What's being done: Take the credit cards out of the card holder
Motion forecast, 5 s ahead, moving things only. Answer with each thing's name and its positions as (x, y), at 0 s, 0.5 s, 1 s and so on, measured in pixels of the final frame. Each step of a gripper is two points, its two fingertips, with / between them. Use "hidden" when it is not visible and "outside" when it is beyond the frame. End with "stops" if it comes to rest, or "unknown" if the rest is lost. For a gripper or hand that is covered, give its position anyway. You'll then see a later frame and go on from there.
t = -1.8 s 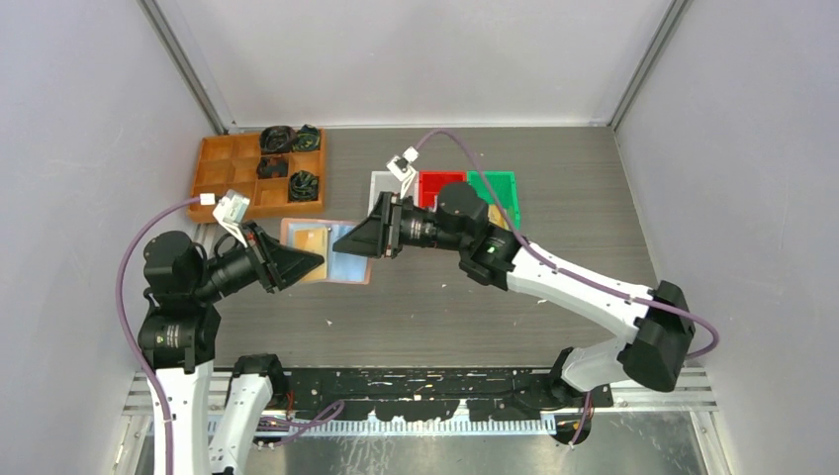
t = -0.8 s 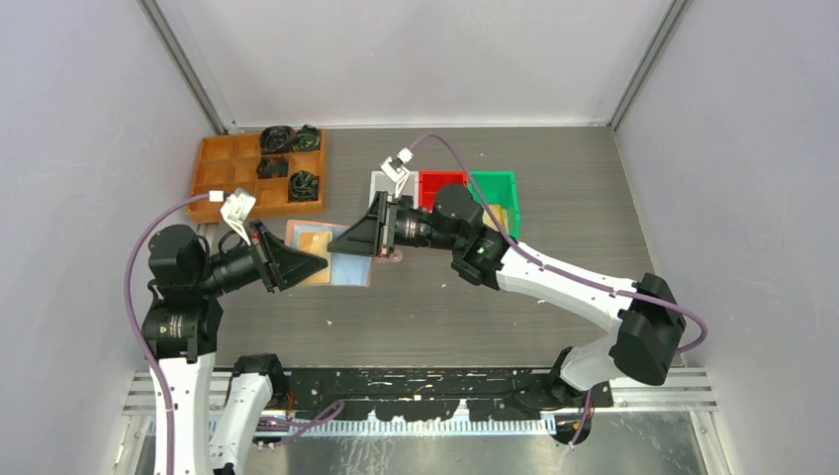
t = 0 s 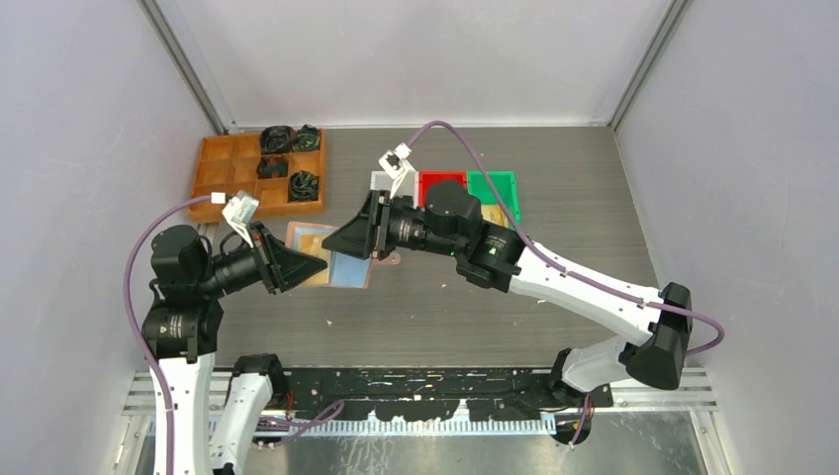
robot's right gripper: (324, 241)/(332, 239) (329, 253)/(337, 251) (325, 249)/(327, 249) (334, 241)/(335, 241) (343, 244)/(343, 244) (346, 242)/(349, 243) (351, 244)/(355, 246) (346, 245)/(350, 247) (334, 248)/(337, 248) (333, 247)/(333, 247) (341, 246)/(341, 246)

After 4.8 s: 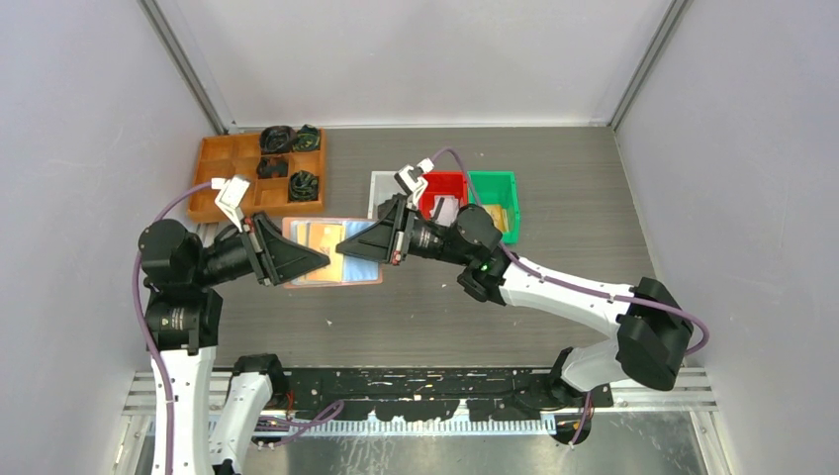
plain orange credit card: (325, 252) (330, 256) (327, 252) (328, 253) (351, 250) (412, 234) (492, 211) (494, 216) (494, 217) (492, 217) hidden
robot's right gripper: (338, 245)/(338, 245) (346, 250)/(345, 250) (348, 242)/(347, 243) (343, 247)/(343, 247) (360, 247)/(360, 247) (443, 195)/(443, 195) (491, 206)/(491, 206) (497, 200)/(497, 200) (486, 200)/(494, 203) (455, 149)/(482, 160) (367, 216)/(375, 209)

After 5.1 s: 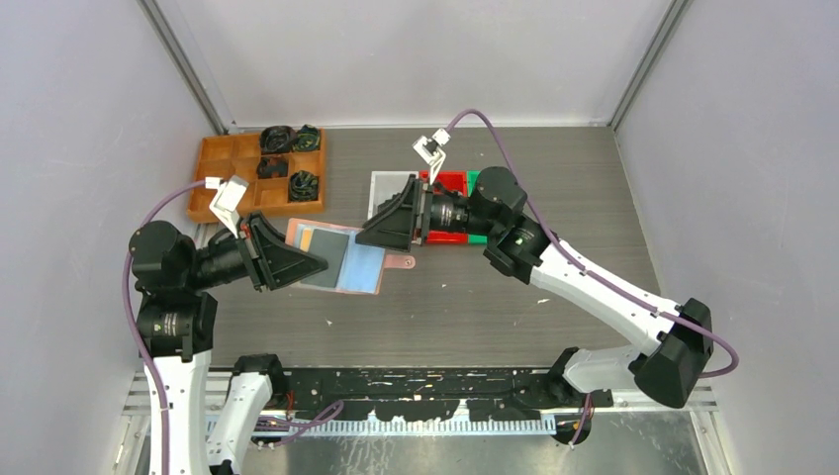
orange credit card with black stripe: hidden hidden hidden hidden (336, 258) (327, 251) (324, 250) (321, 245) stops
robot's left gripper: (325, 255)/(326, 259) (325, 254)/(326, 258) (323, 251)/(327, 261) (324, 253)/(327, 262) (324, 255)/(327, 262) (317, 244)/(324, 252) (323, 250)/(324, 253) (318, 242)/(321, 245) stops
robot's right gripper: (357, 234)/(364, 224) (348, 247)/(349, 244) (350, 247)/(350, 247) (354, 246)/(355, 245) (355, 244)/(356, 244) (354, 244)/(354, 244) (352, 245)/(352, 244) (399, 203)/(412, 201) (366, 235)/(370, 229) (344, 245)/(348, 242) (336, 250)/(337, 250)

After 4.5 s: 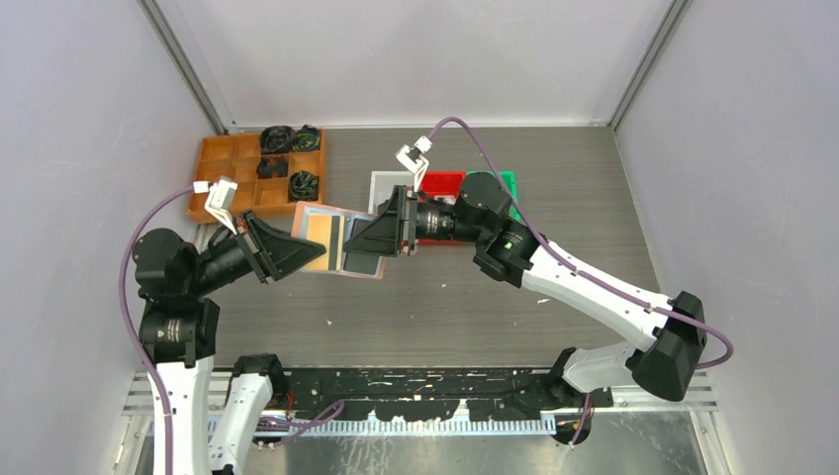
robot's right gripper: (344, 246)/(348, 242) (336, 250)/(337, 250) (341, 254)/(341, 254) (350, 256)/(350, 256) (341, 250)/(342, 249) (336, 250)/(336, 250) (337, 252)/(337, 252) (342, 254)/(343, 254) (335, 243)/(336, 243) (328, 244)/(328, 244) (332, 249)/(332, 249)

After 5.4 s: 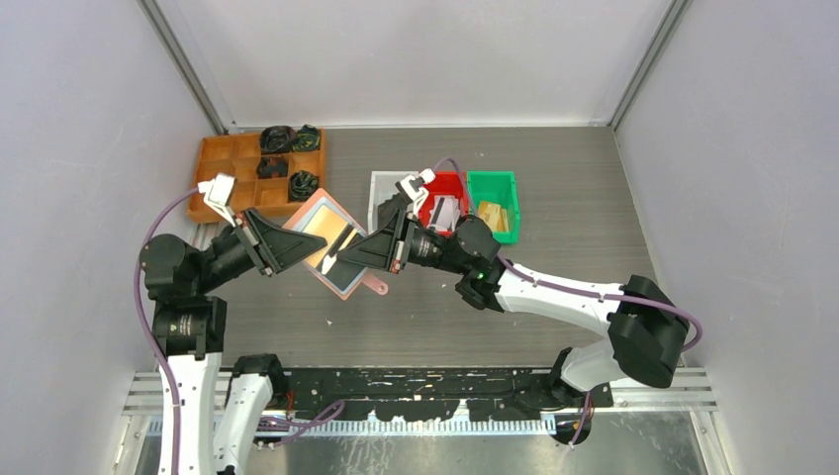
pink card holder: (330, 244) (325, 234) (328, 238) (330, 241) (329, 239) (328, 236) (328, 238) (329, 240) (331, 243) (333, 254) (335, 269)
orange credit card with black stripe: (329, 239) (328, 236) (329, 237) (338, 247) (401, 213) (471, 179) (492, 204) (487, 212) stops
robot's left gripper: (323, 236)/(324, 237) (322, 231)/(323, 232) (321, 232)/(323, 233) (323, 235)/(324, 236) (318, 228)/(320, 229) (317, 230)/(319, 232) (318, 232)/(320, 234) (318, 234)/(320, 236) (320, 234)/(322, 237) (324, 247)/(326, 251) (328, 262)/(329, 267)
robot's right gripper: (338, 252)/(338, 252) (338, 250)/(337, 250) (334, 242)/(334, 242) (345, 249)/(345, 249) (388, 241)/(388, 241) (478, 181)/(478, 181) (496, 206)/(496, 206) (487, 207)/(489, 208) (480, 193)/(511, 198) (390, 209)/(416, 193) (348, 269)/(352, 244)

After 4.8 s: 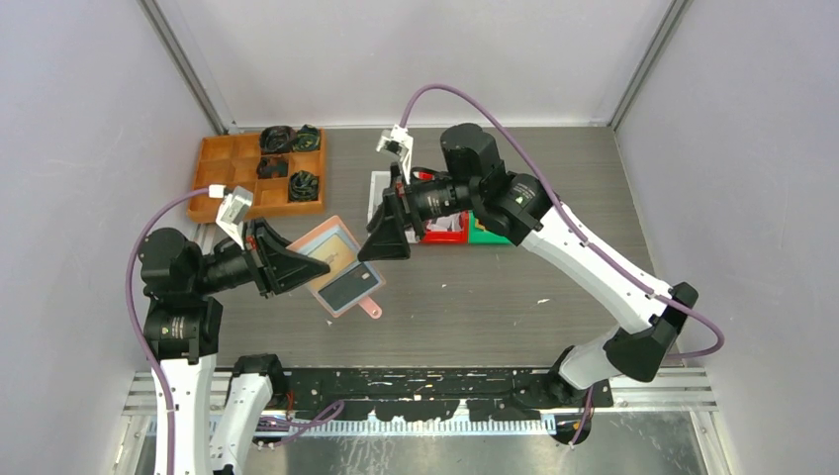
pink card holder: (334, 266) (337, 275) (336, 277) (334, 278) (333, 276) (334, 258) (334, 239) (335, 232) (337, 235) (342, 251) (345, 257)
robot's left gripper: (327, 259)/(328, 264) (328, 265)/(329, 272) (326, 262)/(329, 271) (326, 259)/(327, 262) (328, 279)/(329, 282) (328, 274)/(330, 289) (324, 254)/(331, 268) (319, 236)/(320, 239) (320, 243)/(322, 245) (323, 257)/(324, 260) (324, 255)/(327, 263)
robot's right gripper: (358, 256)/(367, 230) (335, 272)/(335, 269) (339, 258)/(340, 255) (334, 251)/(338, 243) (340, 278)/(344, 257) (338, 284)/(338, 280) (343, 250)/(344, 247) (346, 234)/(347, 231) (347, 250)/(352, 237) (356, 247)/(358, 243) (354, 249)/(355, 246)

